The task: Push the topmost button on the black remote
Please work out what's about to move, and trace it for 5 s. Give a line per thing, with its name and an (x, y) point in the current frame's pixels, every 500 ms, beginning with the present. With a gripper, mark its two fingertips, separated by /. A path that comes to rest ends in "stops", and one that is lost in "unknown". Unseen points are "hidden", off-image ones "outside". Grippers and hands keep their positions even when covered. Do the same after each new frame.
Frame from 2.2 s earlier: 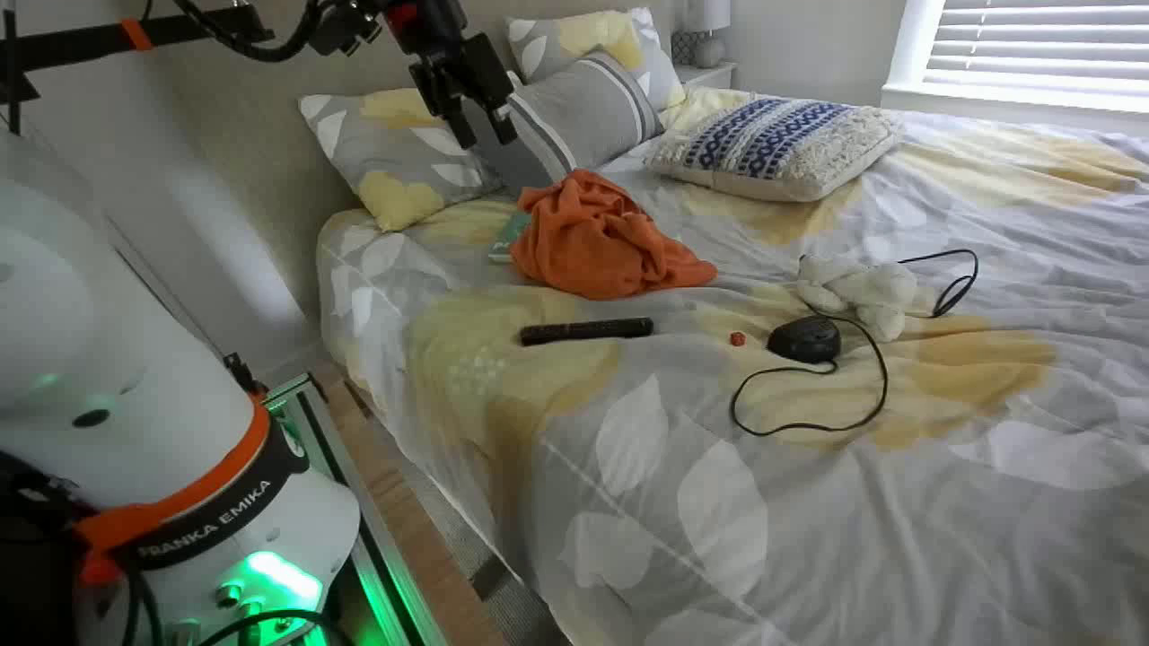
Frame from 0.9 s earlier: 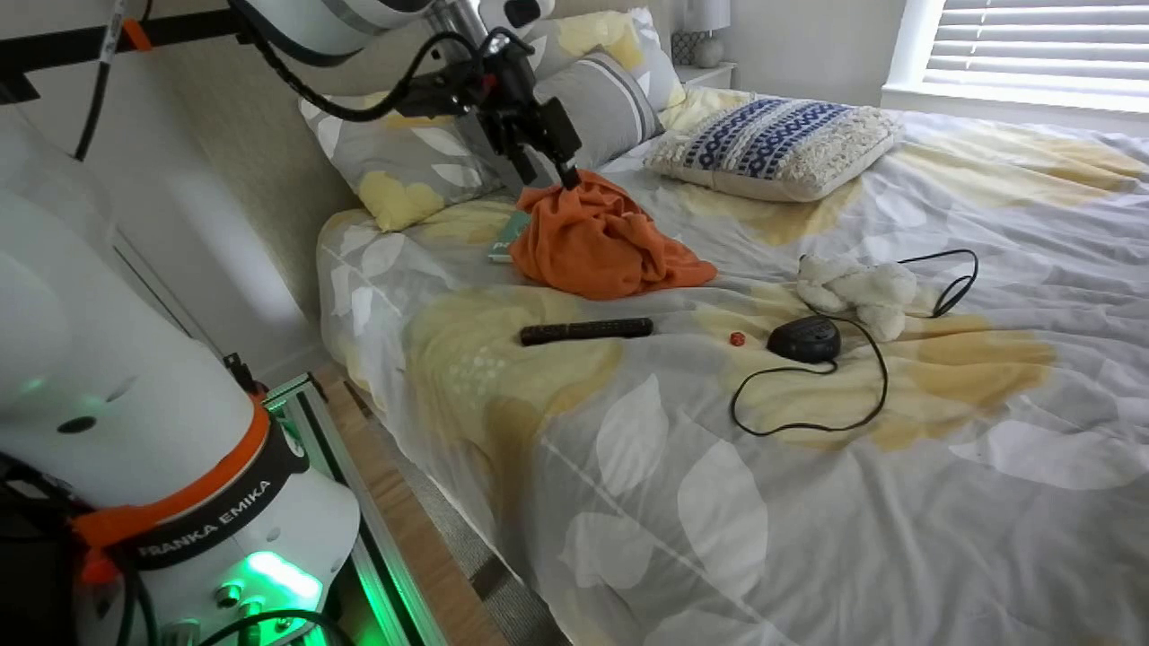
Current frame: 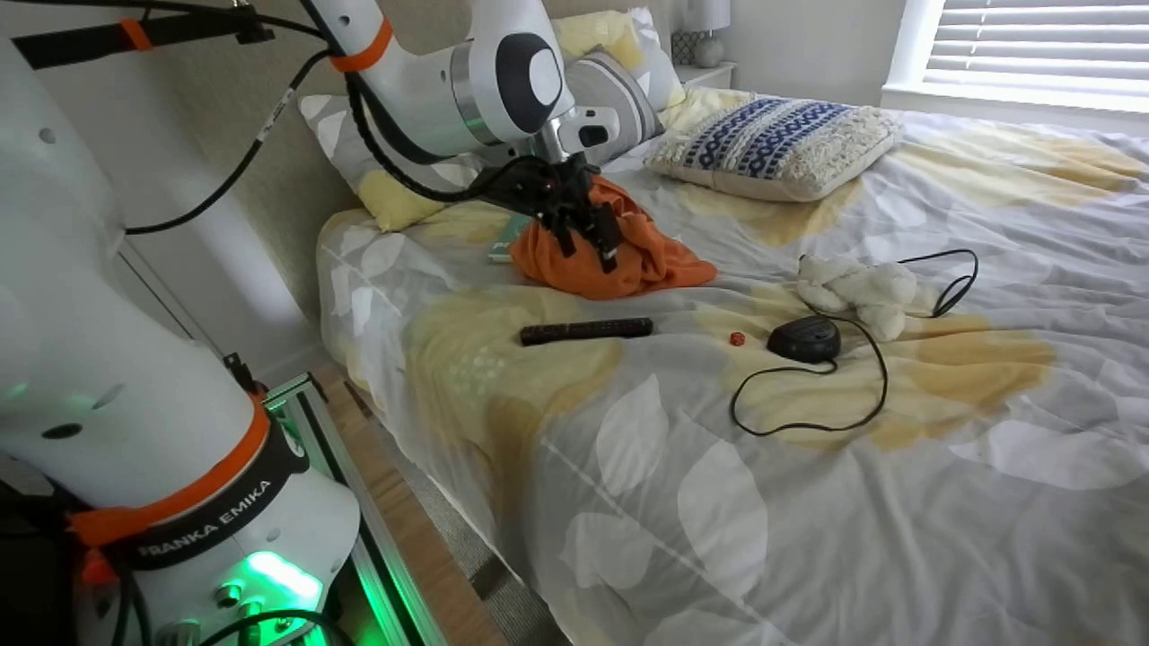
gripper: (610, 269)/(572, 256) (611, 267)/(573, 254) (616, 287)/(590, 276) (631, 295)/(626, 293) (626, 299)/(626, 298) (635, 315)/(635, 314) (643, 318)/(643, 318) stops

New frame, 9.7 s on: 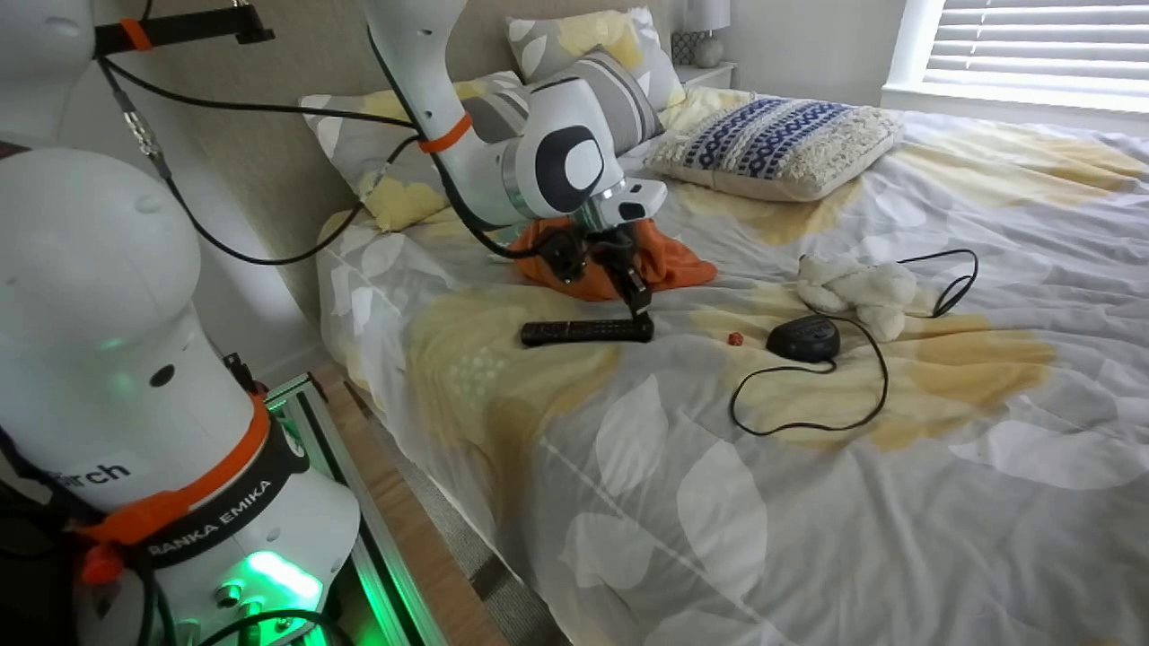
black remote: (587, 332) (587, 332) (587, 332) (587, 332) (584, 333) (580, 333) (575, 334) (570, 336) (564, 337) stops
gripper: (641, 322)/(641, 322) (639, 321)/(639, 321) (641, 323)/(640, 323) (641, 322)/(641, 322) (639, 322)/(639, 322) (638, 325)/(638, 324) (624, 332)/(623, 332) (615, 335)/(615, 335) stops

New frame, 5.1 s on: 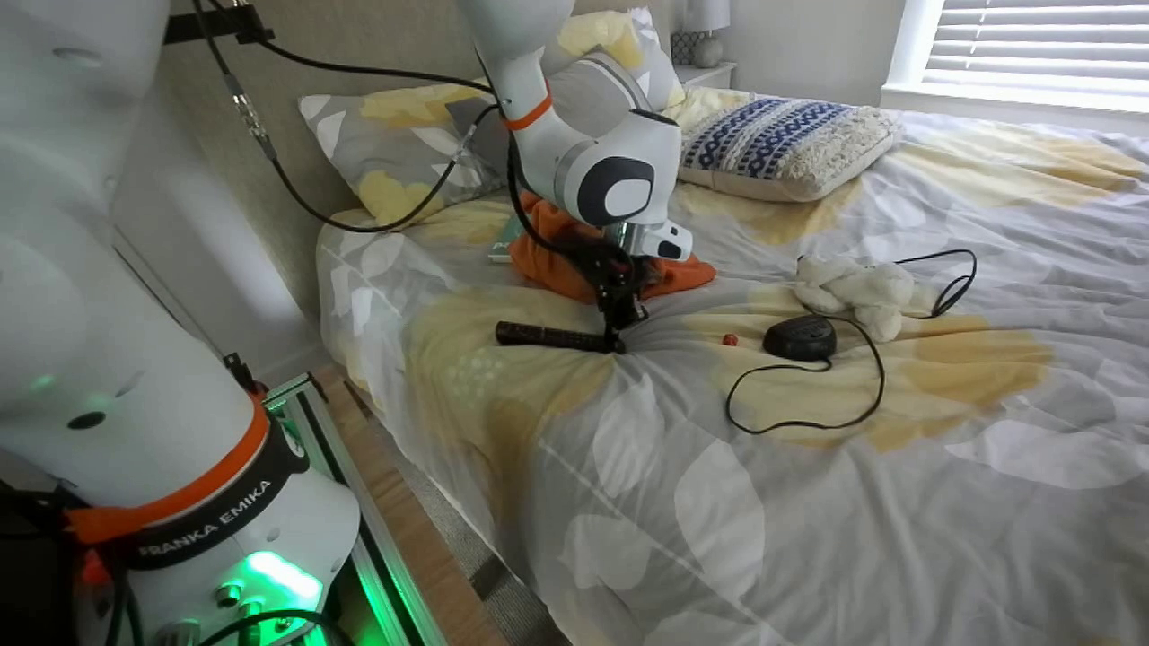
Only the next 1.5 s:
gripper: (610, 341)/(610, 341) (613, 339)/(612, 339) (610, 340)/(610, 339) (641, 320)/(632, 308)

